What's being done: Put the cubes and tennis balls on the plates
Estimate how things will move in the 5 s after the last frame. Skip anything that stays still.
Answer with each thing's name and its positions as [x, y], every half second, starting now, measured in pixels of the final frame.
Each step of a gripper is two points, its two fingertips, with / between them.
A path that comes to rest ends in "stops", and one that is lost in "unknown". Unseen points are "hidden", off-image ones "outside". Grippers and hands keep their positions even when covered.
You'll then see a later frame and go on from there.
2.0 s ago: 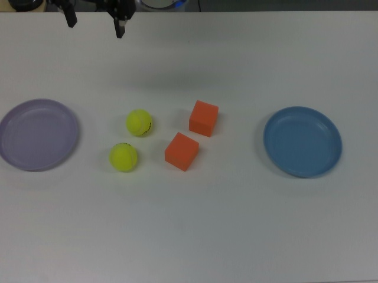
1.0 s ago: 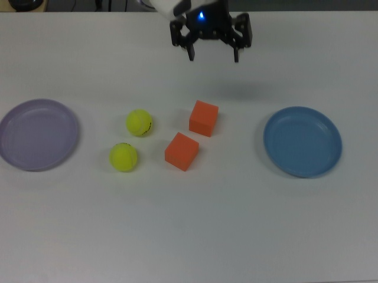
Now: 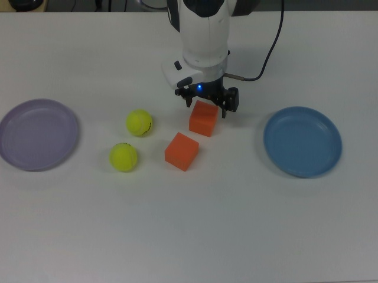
orange cube: [204, 119] [204, 119] [204, 119] [227, 118] [274, 111] [294, 122] [300, 131] [296, 136] stops
gripper: [192, 106]/[224, 116] [190, 109]/[222, 119] [191, 116]/[221, 125] [207, 119]/[229, 124] [264, 107]/[290, 108] [281, 125]/[305, 126] [291, 130]/[317, 132] [287, 128]/[327, 133] [227, 142]/[264, 155] [190, 144]/[224, 157] [169, 142]/[202, 157]

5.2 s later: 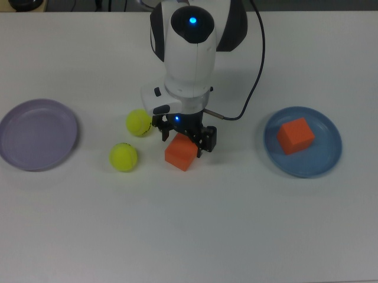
orange cube: [182, 152] [182, 152] [187, 151] [255, 128] [297, 116] [300, 119] [298, 123] stops
gripper: [167, 141]/[199, 156] [167, 143]/[197, 157] [176, 148]/[197, 157] [245, 125]/[272, 128] [293, 109]/[320, 109] [286, 120]/[311, 121] [288, 112]/[327, 113] [238, 86]/[279, 92] [161, 91]/[197, 101] [121, 98]/[154, 109] [123, 113]/[155, 123]

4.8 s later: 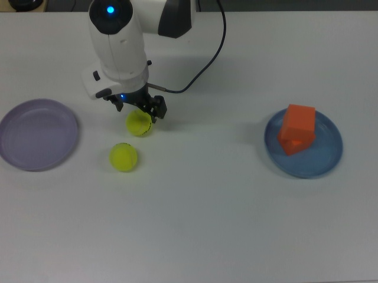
yellow tennis ball: [139, 123] [138, 123] [118, 120] [63, 107] [48, 120] [60, 126] stops
yellow tennis ball: [123, 157] [123, 157] [123, 157] [123, 157] [123, 157] [123, 157] [123, 157] [123, 157] [121, 156] [102, 154] [43, 141]
gripper: [122, 111]/[154, 121] [124, 116]/[155, 126] [118, 121]/[140, 127] [50, 102]/[71, 109] [46, 119]/[65, 127] [38, 120]/[66, 131] [88, 137]/[118, 147] [97, 147]/[127, 156] [112, 156]/[136, 163] [96, 155]/[117, 163] [34, 139]/[53, 149]

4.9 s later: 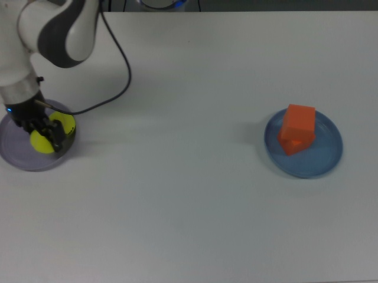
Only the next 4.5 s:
yellow tennis ball: [45, 139] [38, 147] [21, 131] [20, 116] stops
gripper: [44, 142]/[63, 151] [27, 136]/[50, 147] [24, 124]/[52, 135] [58, 93]/[94, 101] [98, 42]/[140, 48] [100, 24]/[144, 30] [72, 14]/[116, 20] outside outside outside

